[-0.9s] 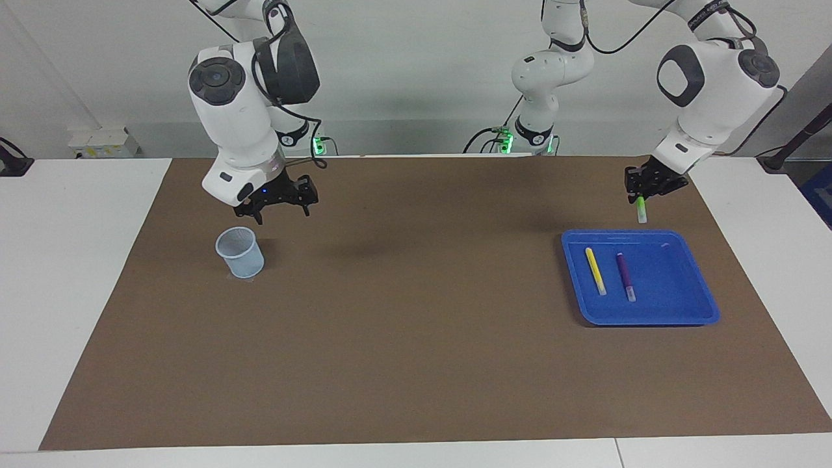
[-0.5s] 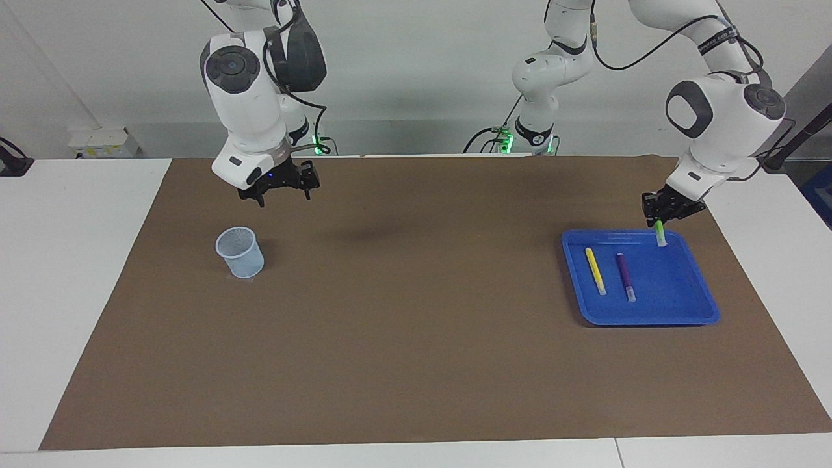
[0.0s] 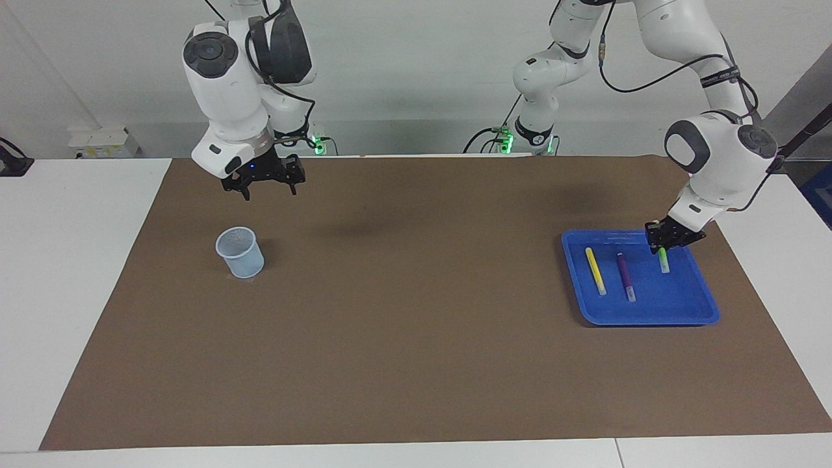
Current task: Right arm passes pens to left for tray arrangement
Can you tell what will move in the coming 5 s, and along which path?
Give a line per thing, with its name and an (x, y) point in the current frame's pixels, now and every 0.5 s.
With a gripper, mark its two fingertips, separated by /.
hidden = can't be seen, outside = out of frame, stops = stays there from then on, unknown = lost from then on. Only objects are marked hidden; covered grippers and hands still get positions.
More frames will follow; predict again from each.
green pen: (663, 259) (659, 276) stops
robot's left gripper: (654, 253)/(661, 253) (651, 271)/(657, 272) (653, 277)/(660, 278) (646, 276)/(672, 278) (646, 276)/(675, 278) (655, 272)/(688, 275) (655, 253)/(695, 253) (646, 222)/(688, 221) (629, 191)/(672, 191) (631, 186)/(677, 185) (633, 189)/(678, 187)
robot's right gripper: (249, 197)/(292, 192) (235, 205)/(280, 202) (222, 203)/(267, 201) (214, 179)/(261, 177) (200, 183)/(247, 182) (191, 177)/(238, 177) (191, 186)/(239, 185) stops

